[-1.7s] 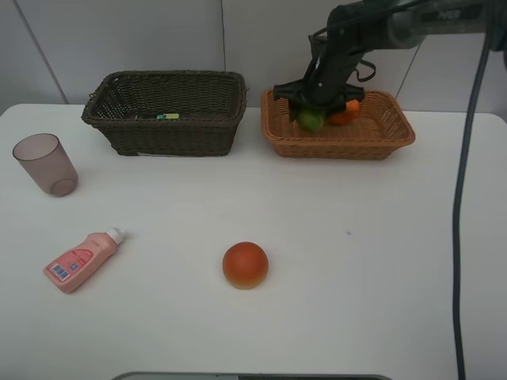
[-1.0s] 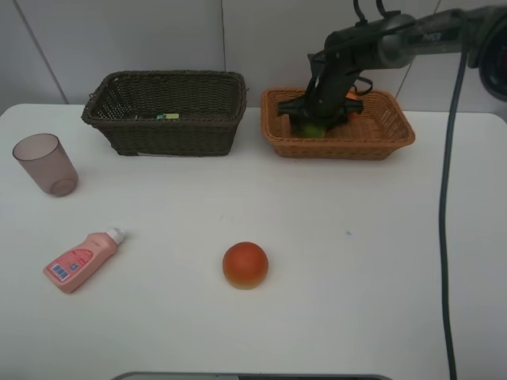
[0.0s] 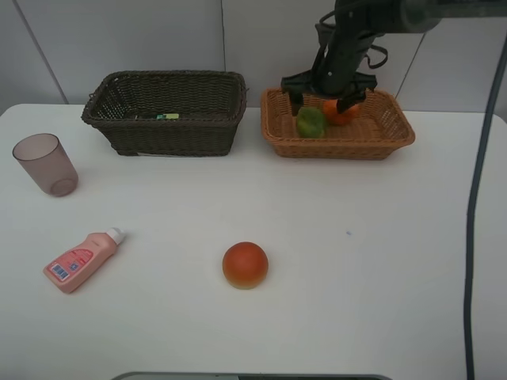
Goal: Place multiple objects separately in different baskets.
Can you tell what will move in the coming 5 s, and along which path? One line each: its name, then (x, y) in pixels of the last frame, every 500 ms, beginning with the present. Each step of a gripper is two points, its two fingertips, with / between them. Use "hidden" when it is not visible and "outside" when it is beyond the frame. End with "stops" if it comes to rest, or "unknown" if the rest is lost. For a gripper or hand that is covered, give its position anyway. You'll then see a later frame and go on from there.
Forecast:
right gripper: (295, 115)/(341, 112) (300, 125)/(351, 124) (305, 136)/(360, 137) (248, 181)/(313, 180) (228, 213)/(294, 211) (222, 239)/(288, 236) (216, 265)/(282, 261) (214, 271)/(279, 267) (214, 271)/(278, 266) (214, 271)/(277, 266) (220, 270)/(270, 267)

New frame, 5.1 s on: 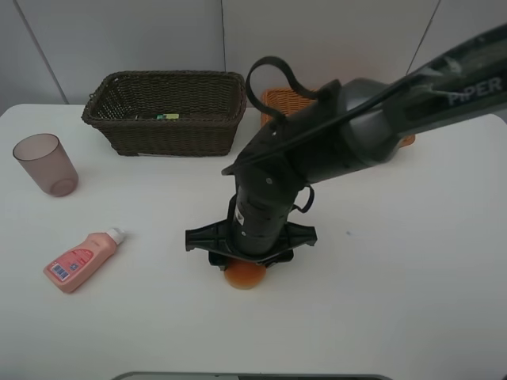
red-orange peach: (246, 265) (246, 265) (246, 267) (250, 243) (288, 194) (340, 131) (374, 103) (366, 99) (366, 103) (377, 115) (372, 120)
right gripper: (222, 270)/(268, 267) (222, 270)/(268, 267) (222, 271)/(268, 268) (227, 248)/(274, 241) (267, 202)/(311, 186) (320, 136)/(362, 124) (356, 104)/(395, 101) (349, 101)/(386, 98) (349, 105)/(385, 103) (361, 114)/(395, 114) (356, 116)/(392, 117)

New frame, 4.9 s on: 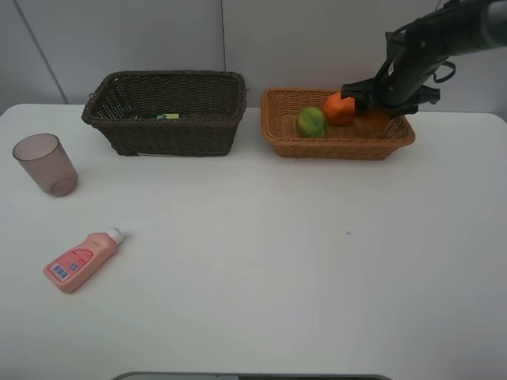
red-orange peach: (372, 119) (372, 126) (372, 130) stops
right gripper: (356, 116)/(391, 118) (353, 111)/(398, 114) (373, 114)/(431, 117) (408, 122)/(476, 125) outside outside outside outside outside outside outside

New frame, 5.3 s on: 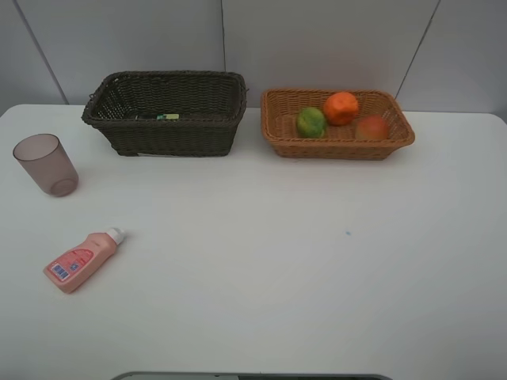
left gripper: outside outside outside (0, 125)/(15, 136) (4, 145)/(57, 157) (27, 148)/(78, 161) (39, 156)/(88, 170) (49, 170)/(95, 184) (55, 172)/(85, 181) (58, 173)/(78, 179) (52, 164)/(73, 170)

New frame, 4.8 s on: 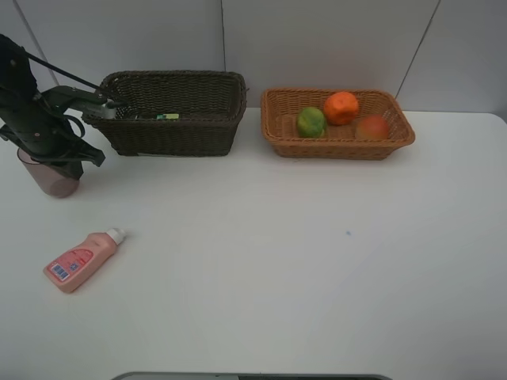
translucent mauve cup: (49, 167) (36, 146) (60, 98) (146, 54) (194, 83) (206, 97) (210, 100) stops
left gripper: (58, 173)/(78, 179) (48, 153)/(69, 159) (79, 105)/(100, 111) (159, 62)/(176, 67) (202, 92)/(218, 99) (212, 108)/(228, 115) (204, 110)/(231, 121) (193, 96)/(226, 109) (159, 81)/(198, 95) (98, 147)/(152, 167) (58, 225)/(111, 249)

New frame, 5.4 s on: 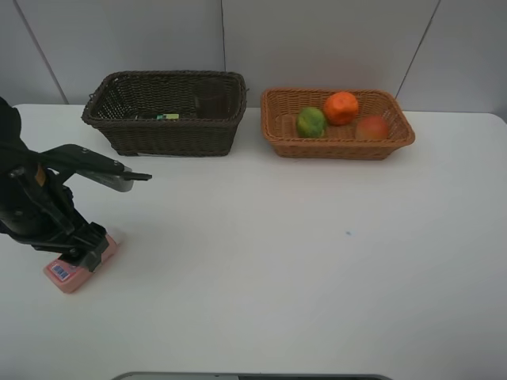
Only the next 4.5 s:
pink bottle with white cap: (82, 260) (82, 260) (84, 261) (86, 263) (86, 263) (86, 263) (81, 199) (110, 94) (159, 63) (165, 74)
left gripper: (45, 245)/(93, 271) (57, 253)/(101, 279) (64, 257)/(106, 281) (72, 260)/(104, 279) (74, 261)/(102, 278) (74, 261)/(102, 278) (67, 199)/(102, 215) (92, 98)/(132, 109) (143, 66)/(176, 74) (151, 75)/(182, 82)

